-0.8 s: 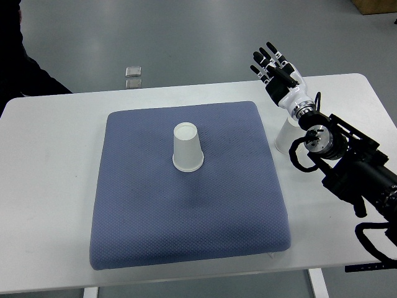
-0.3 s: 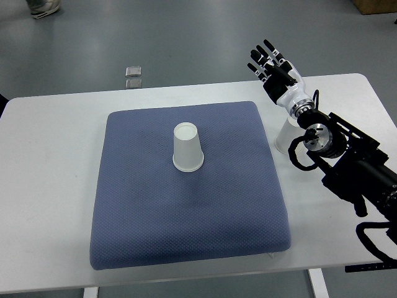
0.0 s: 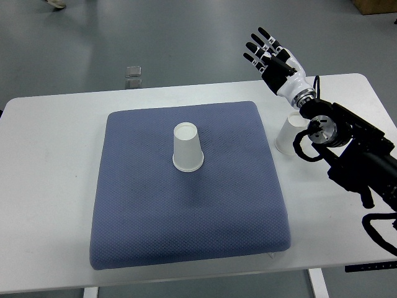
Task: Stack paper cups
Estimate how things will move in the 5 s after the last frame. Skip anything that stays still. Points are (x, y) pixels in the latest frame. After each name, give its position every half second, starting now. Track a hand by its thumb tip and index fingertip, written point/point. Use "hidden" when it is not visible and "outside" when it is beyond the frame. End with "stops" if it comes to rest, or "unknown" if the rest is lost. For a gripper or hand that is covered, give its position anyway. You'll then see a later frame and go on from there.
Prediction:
white paper cup: (291, 135) (291, 135) (291, 135) (291, 135) (291, 135) (291, 135) (291, 135) (294, 110) (297, 73) (247, 65) (189, 89)
black and white robot hand: (247, 45)/(259, 29) (227, 75)/(222, 38) (289, 111)/(257, 88) (294, 116)/(266, 91) (299, 120)/(275, 94) (299, 130)/(280, 103) (297, 138)/(283, 117) (299, 113)/(286, 97) (302, 75)/(287, 60) (254, 67)/(234, 52) (194, 91)/(174, 76)

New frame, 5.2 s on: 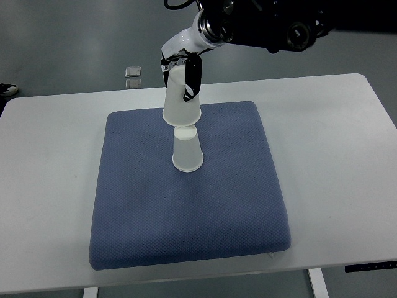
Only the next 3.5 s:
white paper cup: (182, 97) (188, 110) (187, 112) (188, 118) (188, 133) (187, 145) stops
black and white robot hand: (185, 100)/(166, 85) (192, 113)/(174, 100) (192, 115)/(175, 101) (194, 119)/(176, 104) (196, 120)/(177, 104) (201, 116)/(184, 98) (218, 88)/(214, 72) (235, 61)/(244, 46)

